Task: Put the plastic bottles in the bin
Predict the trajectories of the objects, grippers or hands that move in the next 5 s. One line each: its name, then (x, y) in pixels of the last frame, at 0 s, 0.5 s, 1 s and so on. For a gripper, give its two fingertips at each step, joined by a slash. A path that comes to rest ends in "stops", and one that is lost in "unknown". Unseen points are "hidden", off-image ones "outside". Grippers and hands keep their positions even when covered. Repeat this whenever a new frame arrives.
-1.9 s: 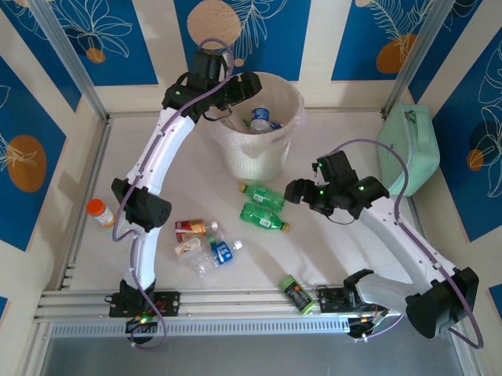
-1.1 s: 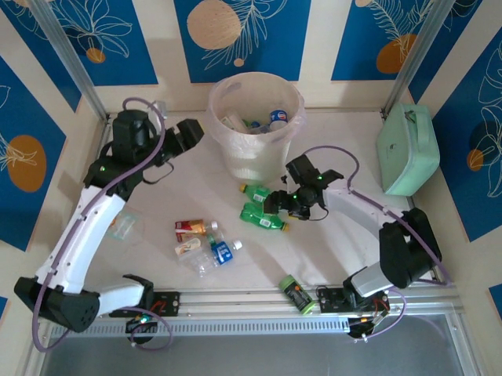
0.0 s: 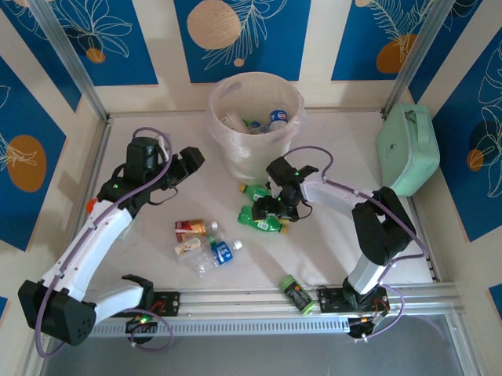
green bottle with yellow cap: (261, 220) (261, 223) (260, 226) (260, 230) (255, 198) (250, 167) (247, 139) (255, 121) (257, 115) (255, 116) (253, 117)
robot's left gripper: (186, 169)/(201, 157) (183, 170)/(198, 158) (180, 169)/(195, 157) (180, 174)/(194, 161) (179, 176)/(194, 163) (177, 178)/(192, 166) (175, 185)/(191, 173) (174, 189)/(192, 178) (174, 193)/(192, 181) (167, 218)/(186, 205) (171, 235)/(191, 222)
robot's right gripper: (258, 220)/(280, 221) (252, 233)/(275, 232) (253, 244)/(278, 239) (254, 239)/(276, 234) (257, 239)/(274, 234) (249, 222)/(266, 216) (238, 129)/(258, 127) (254, 102)/(274, 107) (261, 97)/(284, 103) (242, 149)/(266, 145) (243, 176)/(267, 173)

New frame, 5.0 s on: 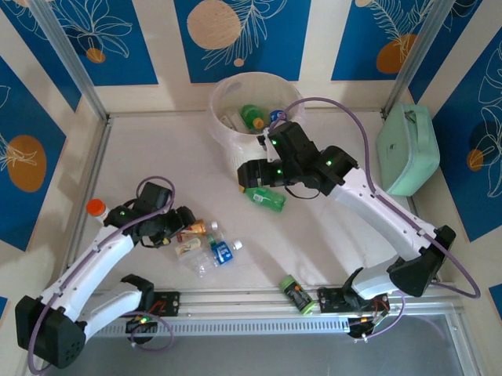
clear bottle with blue label: (217, 258) (217, 258) (217, 258) (218, 258) (227, 258) (230, 257) (244, 237) (254, 218) (256, 210) (254, 205) (259, 155)
robot's left gripper: (171, 235)/(191, 222) (189, 241)/(212, 239) (205, 250)/(228, 257) (208, 254)/(230, 263) (217, 256)/(235, 266) (224, 255)/(240, 266) (234, 237)/(248, 247) (244, 209)/(259, 220) (243, 206)/(258, 216) (243, 202)/(260, 212) (217, 182)/(245, 189)
robot's right gripper: (243, 176)/(267, 173) (248, 173)/(271, 172) (270, 172)/(292, 178) (272, 173)/(293, 180) (275, 175)/(295, 182) (280, 172)/(300, 180) (289, 167)/(307, 177) (264, 176)/(279, 181) (255, 177)/(268, 180) (257, 178)/(263, 179) (269, 131)/(274, 133)

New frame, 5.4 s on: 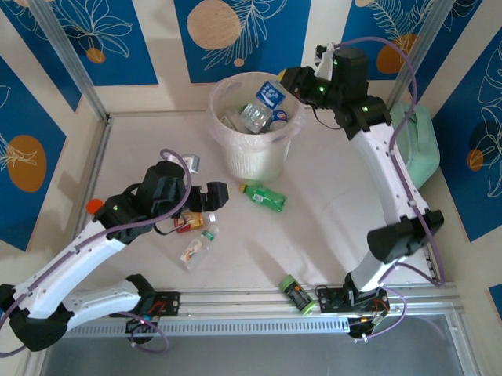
green bottle with yellow cap: (264, 197) (264, 197) (264, 197) (264, 197) (264, 197) (259, 198) (255, 199) (252, 199) (249, 199) (244, 201) (238, 203)
robot's left gripper: (196, 189)/(224, 188) (192, 190)/(219, 186) (189, 193)/(214, 185) (190, 199)/(210, 187) (187, 203)/(206, 190) (188, 207)/(206, 194) (188, 206)/(205, 192) (186, 206)/(204, 192) (185, 207)/(203, 193) (185, 207)/(202, 193) (196, 199)/(210, 183)
robot's right gripper: (282, 78)/(287, 82) (276, 66)/(289, 79) (285, 121)/(302, 130) (278, 183)/(295, 192) (273, 187)/(289, 195) (260, 204)/(278, 208) (254, 205)/(276, 206) (255, 207)/(274, 206) (246, 209)/(263, 207) (249, 211)/(262, 208) (242, 214)/(254, 209)

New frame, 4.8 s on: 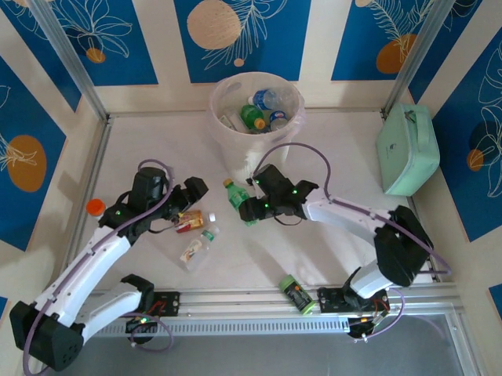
green bottle with yellow cap: (242, 202) (231, 204) (221, 206) (220, 185) (227, 143) (241, 91) (235, 102) (235, 108) (235, 108) (235, 109) (237, 113)
robot's left gripper: (189, 204)/(205, 188) (200, 195)/(213, 180) (203, 189)/(210, 180) (205, 182)/(209, 176) (207, 117)/(210, 111) (225, 73)/(229, 61) (216, 77)/(226, 59) (201, 93)/(212, 81) (207, 88)/(217, 78) (211, 91)/(219, 82) (221, 108)/(229, 100)
robot's right gripper: (245, 213)/(258, 209) (233, 212)/(246, 207) (226, 217)/(238, 211) (225, 215)/(237, 208) (262, 180)/(284, 176) (275, 199)/(297, 197) (278, 196)/(299, 195) (275, 195)/(296, 195) stops

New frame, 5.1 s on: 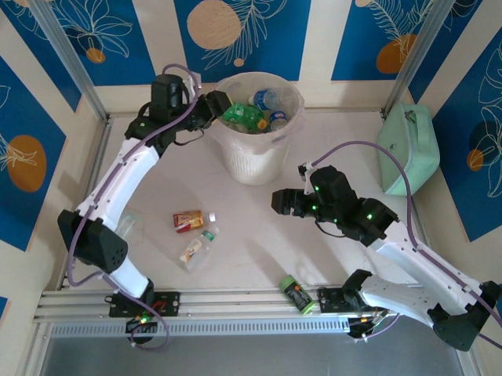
amber bottle with red label: (192, 221) (192, 221) (192, 221) (192, 221) (193, 218) (193, 215) (195, 187) (206, 160) (214, 154) (218, 152) (224, 143)
robot's left gripper: (222, 110)/(230, 102) (165, 166)/(185, 156) (171, 233)/(188, 215) (177, 231)/(193, 208) (181, 227)/(197, 205) (184, 223)/(196, 207) (183, 200)/(194, 185) (199, 159)/(207, 145) (212, 155)/(219, 143) (218, 153)/(224, 142) (217, 154)/(227, 138)
robot's right gripper: (275, 197)/(295, 197) (273, 199)/(293, 198) (264, 206)/(284, 205) (262, 208)/(282, 206) (261, 209)/(281, 207) (262, 208)/(281, 206) (259, 195)/(279, 193) (235, 180)/(253, 179) (227, 177)/(243, 177) (227, 176)/(237, 176) (229, 175)/(236, 175)

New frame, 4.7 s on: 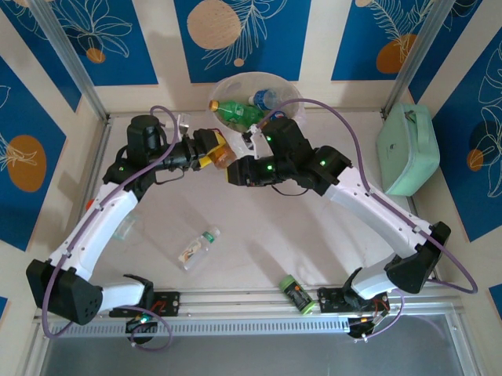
amber bottle with red label: (220, 152) (227, 137) (250, 93) (254, 81) (245, 96) (243, 99) (243, 99) (243, 99) (243, 99) (243, 99) hidden
clear bottle with green band: (198, 249) (198, 249) (198, 249) (198, 249) (198, 249) (197, 250) (196, 251) (198, 250) (201, 241) (221, 143) (250, 103)
robot's left gripper: (218, 152)/(224, 142) (203, 139)/(218, 125) (178, 171)/(201, 161) (177, 202)/(200, 194) (180, 214)/(205, 207) (187, 232)/(215, 232) (184, 249)/(212, 253) (183, 256)/(205, 259) (189, 251)/(206, 254) (200, 150)/(221, 154) (246, 109)/(265, 109)
robot's right gripper: (228, 176)/(235, 176) (235, 165)/(241, 166) (254, 112)/(260, 114) (255, 106)/(261, 108) (253, 102)/(267, 107) (274, 117)/(290, 120) (287, 154)/(304, 158) (285, 158)/(299, 163) (294, 153)/(307, 159) (304, 152)/(315, 158) (313, 158)/(324, 164)

